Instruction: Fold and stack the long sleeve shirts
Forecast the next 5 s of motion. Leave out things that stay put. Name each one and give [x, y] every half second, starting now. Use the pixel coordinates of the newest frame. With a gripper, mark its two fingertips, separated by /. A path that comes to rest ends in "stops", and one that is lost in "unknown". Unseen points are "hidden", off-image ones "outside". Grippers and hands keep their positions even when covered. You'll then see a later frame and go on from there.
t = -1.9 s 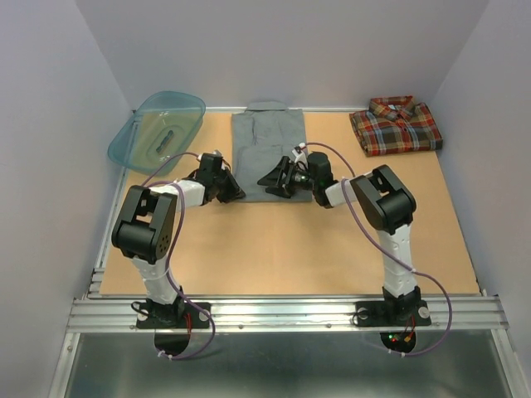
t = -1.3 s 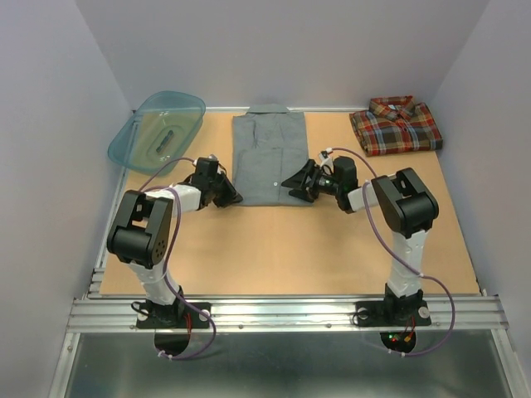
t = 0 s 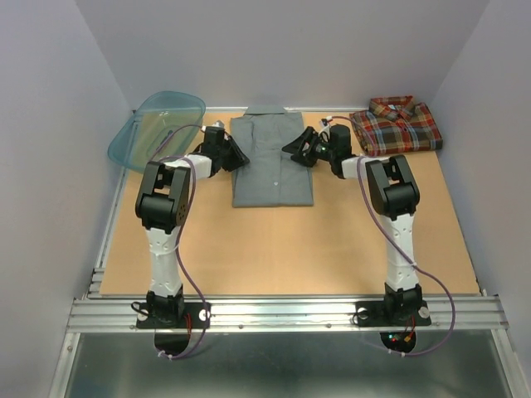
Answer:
grey long sleeve shirt: [271, 158] [271, 158] [272, 159] [280, 179] [296, 217] [294, 217] [285, 214] [276, 210] [272, 208] stops
robot's left gripper: [242, 164]/[247, 160] [222, 157]/[238, 149] [230, 175]/[242, 170] [256, 195]/[256, 195] [298, 254]/[313, 243] [248, 208]/[263, 199] [226, 206]/[238, 198] [223, 201]/[246, 191] [296, 213]/[317, 227] [325, 231]/[339, 249] [327, 242]/[332, 248]
robot's right gripper: [284, 149]/[292, 157] [301, 149]/[314, 155] [316, 176]/[329, 182] [326, 185]/[342, 189] [330, 199]/[349, 204] [338, 211]/[352, 215] [321, 216]/[332, 220] [308, 196]/[327, 200] [359, 183]/[383, 196] [363, 195]/[386, 210] [360, 198]/[382, 213]

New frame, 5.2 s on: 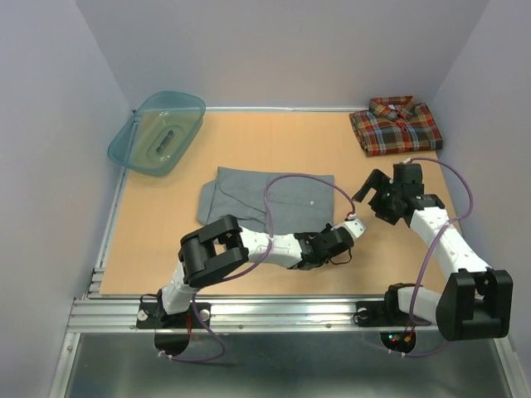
grey long sleeve shirt: [269, 205] [268, 204] [268, 204] [269, 205] [284, 205] [296, 204] [304, 201] [305, 200] [296, 202] [289, 206] [286, 208]
robot's left gripper: [327, 242]/[327, 242] [323, 236]/[323, 236] [326, 236]/[326, 236] [325, 229]/[332, 235] [281, 186]/[304, 191] [222, 208]/[239, 202] [239, 218]/[249, 214] [253, 214]/[253, 214] stops
robot's right gripper: [352, 199]/[373, 213] [332, 202]/[345, 219] [319, 199]/[325, 213] [316, 207]/[316, 207] [324, 197]/[324, 197] [343, 176]/[344, 176] [346, 170]/[347, 170] [341, 165]/[342, 164] [319, 169]/[320, 168] [286, 192]/[287, 191] [271, 208]/[280, 203]

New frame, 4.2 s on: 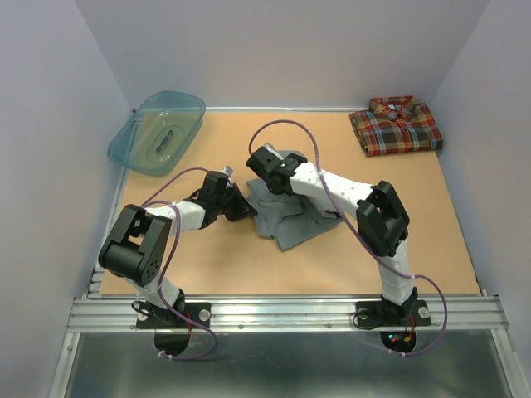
grey long sleeve shirt: [293, 203] [287, 207] [286, 208] [283, 208] stops
robot's left gripper: [256, 212]/[256, 212] [256, 213]/[256, 213] [256, 213]/[256, 213] [256, 214]/[256, 214] [237, 209]/[248, 202] [259, 204]/[269, 200] [282, 229]/[283, 229] [270, 238]/[270, 238] [275, 236]/[277, 236] [274, 257]/[274, 257] [275, 227]/[276, 227]
robot's right gripper: [305, 180]/[306, 179] [279, 198]/[281, 197] [265, 209]/[276, 202] [263, 199]/[265, 199] [286, 177]/[300, 175] [302, 189]/[312, 191] [293, 205]/[300, 208] [296, 231]/[301, 234] [294, 212]/[299, 214] [302, 232]/[307, 234] [297, 196]/[303, 199]

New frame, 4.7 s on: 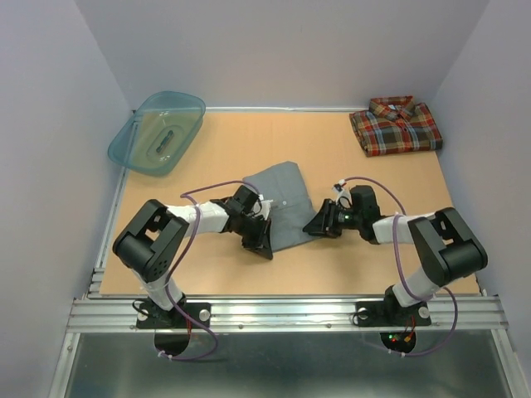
robot's left gripper: [272, 257]/[272, 257] [275, 200]/[276, 200] [268, 214]/[268, 214] [266, 198]/[267, 197] [264, 180]/[265, 180] [259, 183]/[260, 183] [274, 198]/[279, 197] [262, 226]/[265, 225] [257, 218]/[262, 218] [253, 237]/[256, 237] [234, 224]/[251, 221]
robot's right gripper: [302, 229]/[307, 232] [290, 174]/[296, 178] [290, 194]/[295, 201] [296, 175]/[299, 182] [278, 156]/[282, 163] [290, 164]/[295, 172] [300, 185]/[304, 191] [298, 218]/[303, 224] [294, 223]/[301, 226] [291, 240]/[299, 243] [302, 185]/[315, 183]

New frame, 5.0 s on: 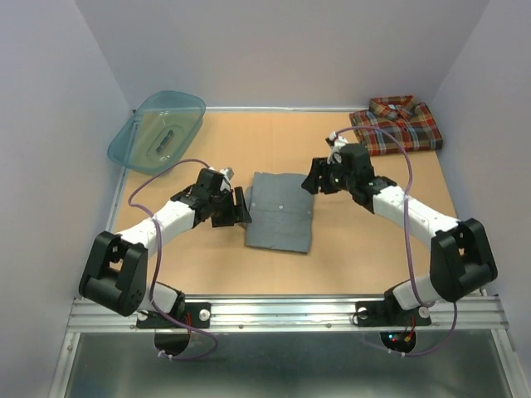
grey long sleeve shirt: [280, 211] [273, 205] [266, 199] [260, 194] [260, 194] [260, 194] [259, 194] [258, 194] [257, 196] [258, 199] [264, 206]
robot's left gripper: [234, 224]/[251, 221] [246, 231]/[258, 230] [242, 208]/[248, 207] [221, 167]/[241, 167] [270, 181]/[291, 196] [284, 216]/[296, 236] [288, 221]/[290, 223] [283, 220]/[283, 220] [285, 222]/[285, 222] [289, 224]/[289, 224] [281, 214]/[300, 225]
robot's right gripper: [302, 185]/[315, 183] [306, 175]/[316, 173] [311, 198]/[316, 197] [298, 219]/[312, 219] [338, 193]/[362, 202] [343, 190]/[366, 201] [339, 194]/[361, 206] [321, 186]/[334, 203] [301, 193]/[310, 211] [272, 191]/[282, 205] [278, 205]/[278, 205]

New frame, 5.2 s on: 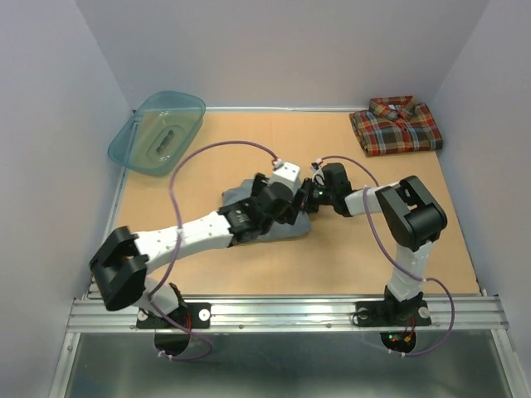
grey long sleeve shirt: [267, 209] [307, 182] [386, 143] [371, 180] [341, 197] [336, 199] [334, 200] [334, 203] [336, 203] stops
robot's left gripper: [267, 195]/[293, 205] [195, 184]/[222, 180] [194, 186]/[221, 181] [195, 188]/[221, 183] [194, 188]/[220, 183] [199, 187]/[223, 179] [246, 189]/[266, 182] [272, 192]/[292, 190] [296, 205]/[315, 209] [286, 207]/[306, 213] [319, 223]/[332, 243]
robot's right gripper: [285, 208]/[285, 208] [323, 171]/[323, 171] [385, 118]/[385, 118] [348, 183]/[348, 183] [310, 211]/[313, 204] [281, 205]/[293, 195] [309, 216]/[318, 213] [315, 206]/[326, 205] [368, 192]/[376, 197] [370, 187]/[384, 200] [363, 200]/[374, 220]

